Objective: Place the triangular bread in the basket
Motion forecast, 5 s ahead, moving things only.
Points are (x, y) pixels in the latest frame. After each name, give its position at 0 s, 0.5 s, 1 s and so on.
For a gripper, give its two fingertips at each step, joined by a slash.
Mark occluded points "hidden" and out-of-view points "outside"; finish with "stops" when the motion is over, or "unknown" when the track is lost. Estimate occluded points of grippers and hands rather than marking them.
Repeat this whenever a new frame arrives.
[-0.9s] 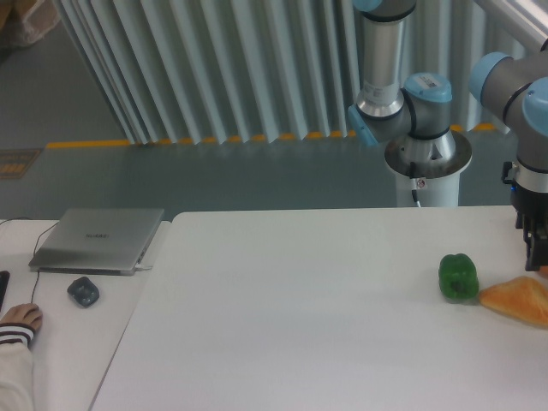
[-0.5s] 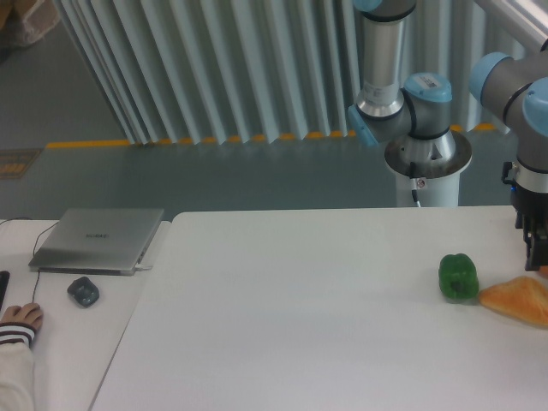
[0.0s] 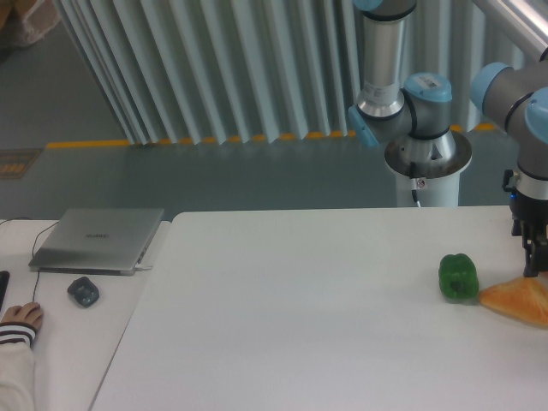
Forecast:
triangular orange bread: (526, 301) (526, 301) (526, 301) (526, 301) (526, 301) (527, 303) (528, 300) (537, 281) (544, 239) hidden hidden
gripper: (533, 273)/(520, 236) (535, 272)/(520, 234) (520, 304)/(506, 264) (540, 301)/(524, 261) (540, 315)/(524, 275) (542, 317)/(528, 279) (542, 299)/(539, 293) outside outside outside outside

